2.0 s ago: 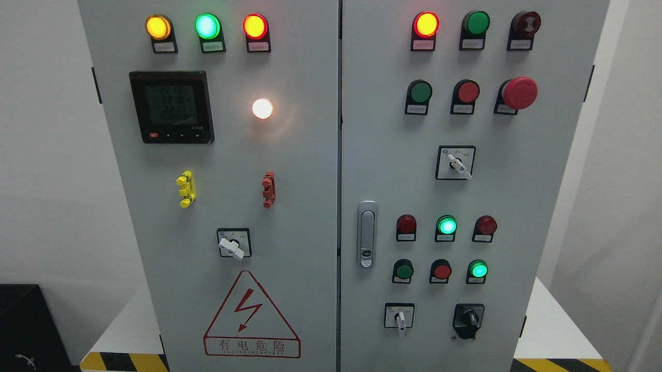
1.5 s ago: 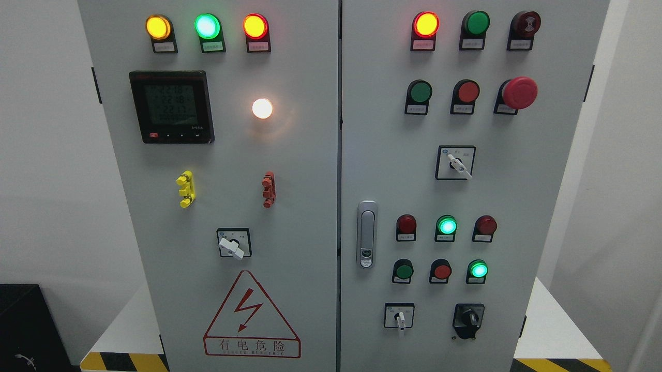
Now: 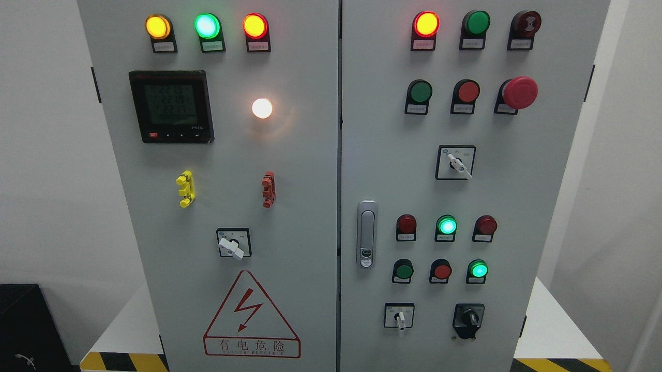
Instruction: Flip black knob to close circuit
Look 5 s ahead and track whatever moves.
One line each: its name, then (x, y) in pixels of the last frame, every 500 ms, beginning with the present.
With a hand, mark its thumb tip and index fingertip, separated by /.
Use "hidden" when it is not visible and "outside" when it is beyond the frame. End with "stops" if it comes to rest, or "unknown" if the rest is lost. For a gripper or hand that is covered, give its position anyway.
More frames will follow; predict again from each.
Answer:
grey robot hand: outside outside outside outside outside outside outside outside (441, 354)/(473, 369) (451, 339)/(483, 365) (457, 335)/(490, 360)

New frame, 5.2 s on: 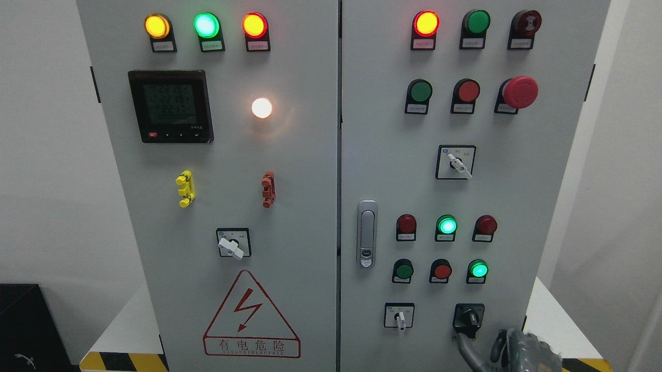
grey robot hand: (459, 334)/(493, 359) (460, 332)/(494, 355) (460, 332)/(495, 354) (461, 331)/(496, 354) (463, 331)/(498, 353) (466, 331)/(501, 353) (470, 332)/(504, 352) (474, 333)/(507, 351) (476, 333)/(509, 351) (475, 333)/(508, 351) (468, 329)/(503, 350)

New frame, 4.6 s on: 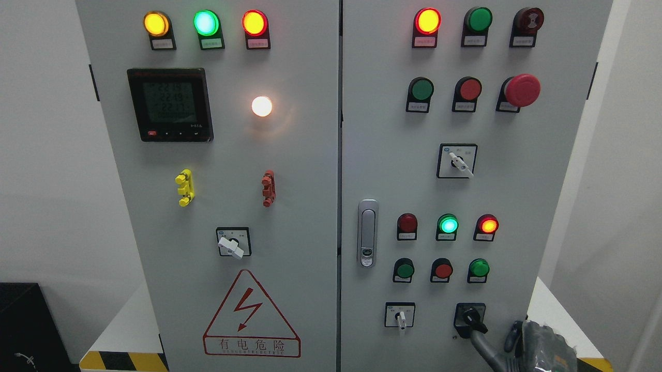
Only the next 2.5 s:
grey robot hand: (475, 333)/(508, 351) (467, 329)/(502, 349) (460, 332)/(494, 352) (459, 344)/(490, 360) (467, 363)/(485, 364) outside

